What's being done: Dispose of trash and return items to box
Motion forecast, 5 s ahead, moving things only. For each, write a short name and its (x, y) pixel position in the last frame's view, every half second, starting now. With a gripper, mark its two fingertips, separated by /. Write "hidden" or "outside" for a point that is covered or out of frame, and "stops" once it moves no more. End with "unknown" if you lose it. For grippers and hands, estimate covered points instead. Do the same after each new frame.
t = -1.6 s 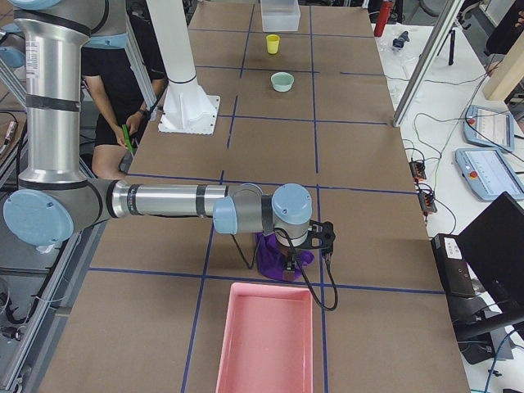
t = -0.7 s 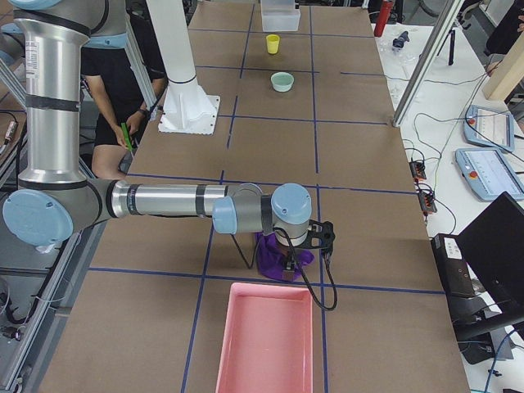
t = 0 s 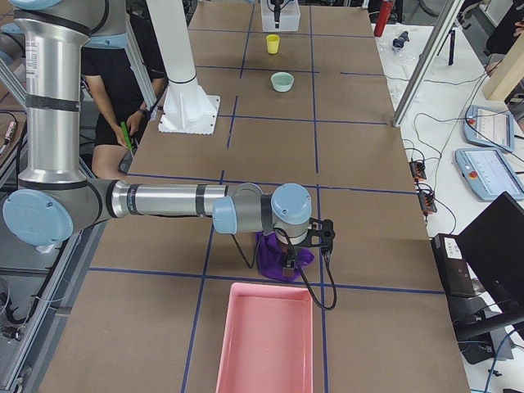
purple cloth: (282, 253) (282, 253) (282, 253) (282, 253) (282, 253) (282, 253) (282, 253) (282, 253) (282, 252) (280, 243) (278, 234)
yellow cup: (273, 44) (273, 44) (273, 44) (273, 44) (276, 37) (288, 22) (300, 7) hidden hidden hidden hidden
robot's left gripper: (277, 26)/(276, 31) (271, 37)/(271, 42) (271, 42)/(271, 45) (271, 45)/(271, 45) (274, 38)/(274, 39) (287, 24)/(287, 24) (300, 2)/(300, 2) outside outside outside outside
robot's right gripper: (292, 240)/(290, 269) (293, 240)/(290, 269) (293, 240)/(290, 269) (293, 238)/(291, 267) (293, 225)/(292, 253) (293, 209)/(293, 233) (292, 219)/(290, 241) (286, 229)/(283, 251) (283, 231)/(280, 252) (282, 237)/(280, 248) (279, 224)/(278, 226)

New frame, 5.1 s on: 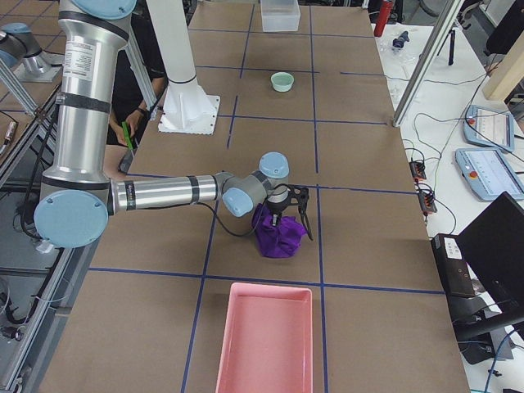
purple cloth: (278, 233) (283, 228) (288, 223) (288, 228) (284, 242) (279, 257) (266, 290) (255, 320) (259, 337) (260, 346) (260, 346)
yellow cup: hidden hidden (284, 1) (283, 4) (280, 11) (278, 17) stops
robot's left gripper: outside outside outside (279, 6)/(279, 6) (276, 14)/(276, 14) (278, 17)/(277, 17) (284, 14)/(281, 18) (294, 8)/(289, 14) (303, 1)/(298, 7) outside (309, 1)/(308, 8)
robot's right gripper: (279, 221)/(278, 223) (281, 200)/(281, 202) (295, 200)/(295, 202) (293, 216)/(294, 219) (287, 231)/(287, 234) (285, 243)/(286, 246) (273, 276)/(273, 280) (260, 313)/(261, 316) (257, 320)/(257, 333) (269, 280)/(269, 312) (281, 237)/(280, 266)

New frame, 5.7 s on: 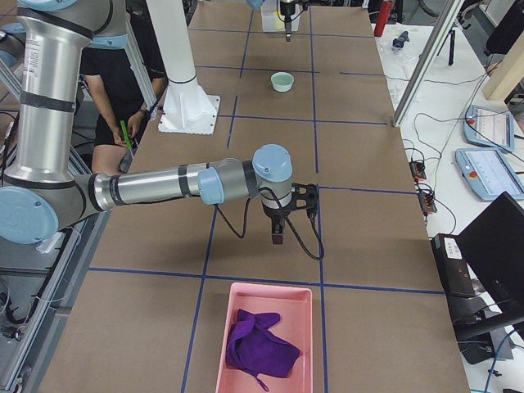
pale green bowl: (282, 82) (282, 82) (282, 82) (284, 79) (289, 68) (295, 57) (300, 43) (303, 25) hidden hidden hidden
green-handled reacher tool: (128, 141) (127, 141) (126, 141) (125, 142) (126, 142) (127, 142) (126, 142) (124, 144) (122, 147) (121, 149) (119, 150)
robot's left gripper: (287, 38)/(287, 44) (276, 58)/(277, 64) (275, 71)/(277, 78) (276, 77)/(277, 84) (277, 81)/(277, 81) (283, 69)/(284, 69) (300, 40)/(300, 40) (302, 18)/(302, 18) outside outside outside
robot's right gripper: (281, 213)/(280, 240) (283, 215)/(283, 242) (284, 216)/(283, 243) (285, 216)/(285, 242) (286, 215)/(286, 241) (287, 213)/(287, 240) (287, 212)/(288, 239) (289, 211)/(290, 237) stops

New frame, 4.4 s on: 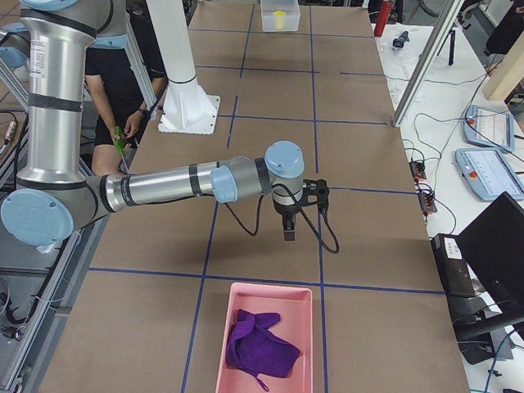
robot's right gripper: (290, 210)/(291, 237) (290, 209)/(291, 235) (290, 208)/(291, 235) (290, 210)/(291, 236) (290, 209)/(290, 236) (289, 209)/(290, 236) (289, 210)/(289, 236) (288, 215)/(288, 242) (289, 226)/(286, 254) (287, 237)/(285, 266) (287, 237)/(285, 267)

